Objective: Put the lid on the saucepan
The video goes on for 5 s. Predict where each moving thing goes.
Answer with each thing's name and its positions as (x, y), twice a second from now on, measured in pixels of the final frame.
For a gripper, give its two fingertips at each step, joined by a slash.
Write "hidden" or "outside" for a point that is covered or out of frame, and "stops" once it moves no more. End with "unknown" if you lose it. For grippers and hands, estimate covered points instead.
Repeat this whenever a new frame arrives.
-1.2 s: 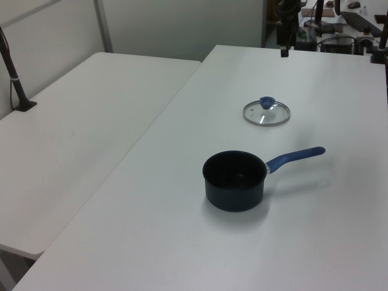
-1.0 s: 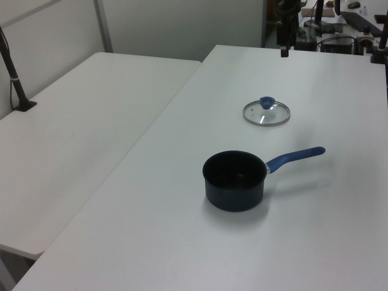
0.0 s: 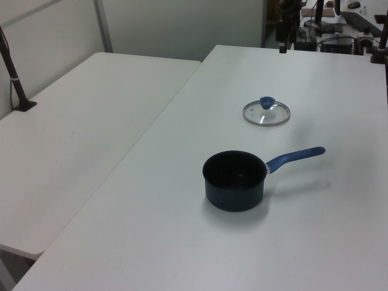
glass lid with blue knob: (267, 112) (267, 112) (267, 112) (267, 112) (267, 112) (266, 110) (267, 102) (265, 89) (256, 99) (248, 125) (244, 154)
gripper: (292, 44)/(283, 54) (289, 54)/(281, 63) (279, 73)/(273, 84) (272, 94)/(266, 107) (271, 101)/(265, 113) (270, 102)/(266, 111) (272, 94)/(268, 102) (271, 80)/(267, 88) (261, 88)/(257, 98) (252, 112)/(248, 125) (249, 142)/(244, 156)

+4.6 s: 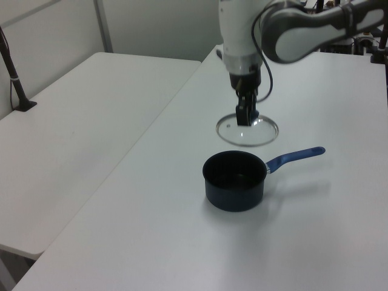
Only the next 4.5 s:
glass lid with blue knob: (247, 129) (244, 157) (239, 163) (237, 166) (235, 169) stops
gripper: (252, 117)/(248, 130) (248, 143)/(244, 158) (245, 148)/(240, 162) (241, 152)/(235, 167) (240, 156)/(234, 171) (238, 156)/(231, 172) (236, 147)/(226, 170) (246, 114)/(235, 133) (267, 66)/(259, 81) (287, 45)/(278, 58)

